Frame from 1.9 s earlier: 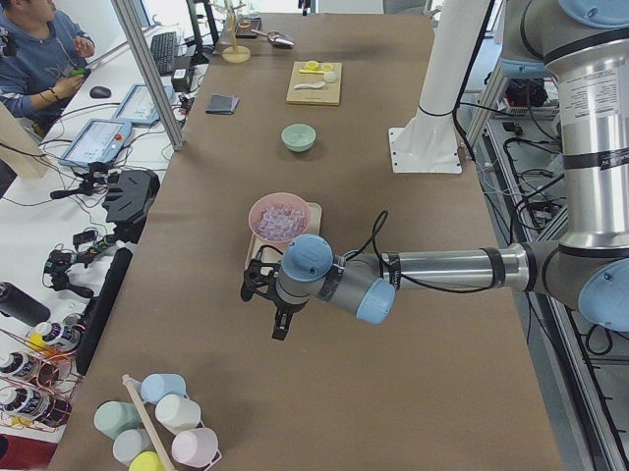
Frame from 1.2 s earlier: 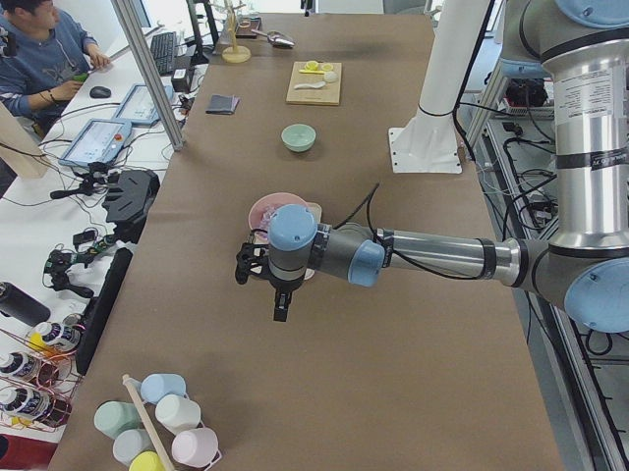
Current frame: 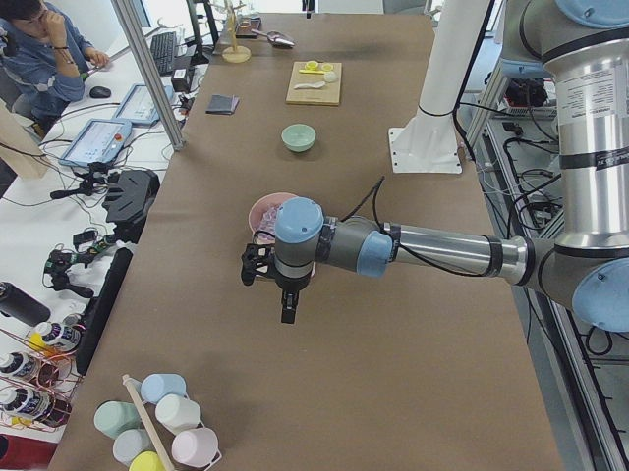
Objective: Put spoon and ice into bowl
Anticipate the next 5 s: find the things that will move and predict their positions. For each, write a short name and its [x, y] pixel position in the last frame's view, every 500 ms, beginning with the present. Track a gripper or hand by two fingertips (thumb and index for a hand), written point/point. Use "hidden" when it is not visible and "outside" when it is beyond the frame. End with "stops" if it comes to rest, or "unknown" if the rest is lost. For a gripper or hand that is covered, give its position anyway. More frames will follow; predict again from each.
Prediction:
white spoon: [310, 86] [310, 86] [310, 86] [310, 86] [310, 86] [310, 86] [310, 86] [302, 91] [296, 94] hidden hidden
left gripper: [288, 323]/[288, 318] [284, 316]/[285, 311] [281, 311]/[282, 306] [279, 309]/[280, 305] [277, 308]/[278, 303] [273, 295]/[273, 290] [268, 281]/[268, 276] [263, 250]/[263, 246] [264, 228]/[264, 224] [275, 226]/[275, 221] [283, 225]/[282, 220]
right gripper: [309, 19]/[309, 17] [306, 28]/[306, 25] [304, 41]/[304, 38] [305, 63]/[305, 60] [306, 85]/[306, 82] [307, 89]/[307, 85] [307, 89]/[307, 86] [299, 94]/[299, 91] [291, 101]/[291, 98] [286, 115]/[285, 112] [282, 124]/[281, 121]
hand on the left: [43, 22]/[46, 12] [30, 23]/[35, 12] [23, 23]/[29, 12] [29, 21]/[32, 10] [34, 20]/[34, 7] [40, 20]/[41, 8] [46, 21]/[49, 9] stops

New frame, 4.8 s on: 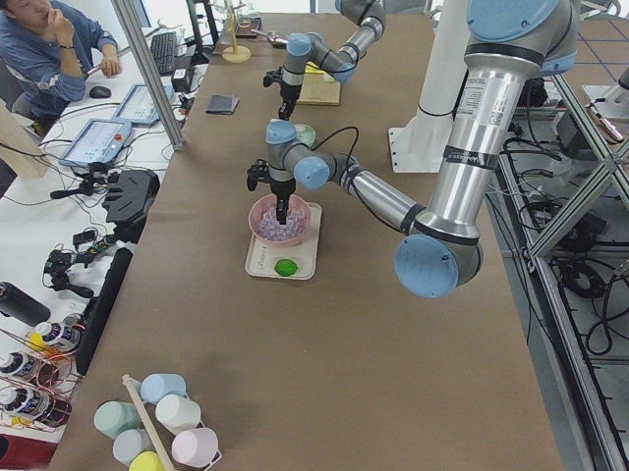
clear ice cube: [282, 223] [282, 223] [282, 223] [282, 223] [282, 223] [284, 201] [287, 166] [290, 135] [293, 140] stops
left gripper: [282, 225]/[282, 220] [284, 225]/[283, 220] [286, 225]/[284, 220] [284, 225]/[282, 220] [283, 225]/[280, 221] [284, 203]/[281, 199] [287, 167]/[285, 164] [290, 136]/[289, 133] [293, 141]/[292, 138] [283, 167]/[280, 163] [259, 215]/[252, 211]
right gripper: [282, 124]/[281, 121] [283, 124]/[280, 121] [283, 123]/[279, 120] [286, 119]/[283, 116] [289, 114]/[287, 111] [294, 93]/[292, 90] [300, 62]/[299, 59] [306, 34]/[306, 31] [310, 30]/[310, 27] [311, 27]/[311, 24] [310, 22]/[310, 20]

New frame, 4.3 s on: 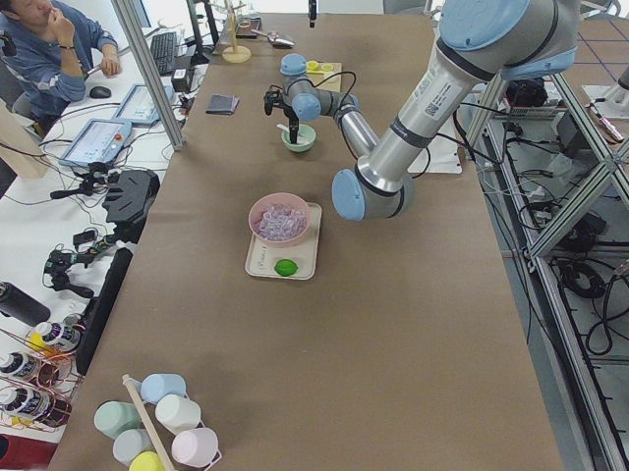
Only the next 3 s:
left gripper: [294, 144]/[293, 140] [270, 193]/[265, 188] [248, 241]/[239, 236] [250, 287]/[241, 283] [252, 325]/[243, 322] [256, 321]/[247, 318] [258, 317]/[251, 314]
right gripper: [312, 28]/[312, 26] [311, 24]/[311, 22] [310, 20]/[310, 18] [310, 17]/[310, 15] stops

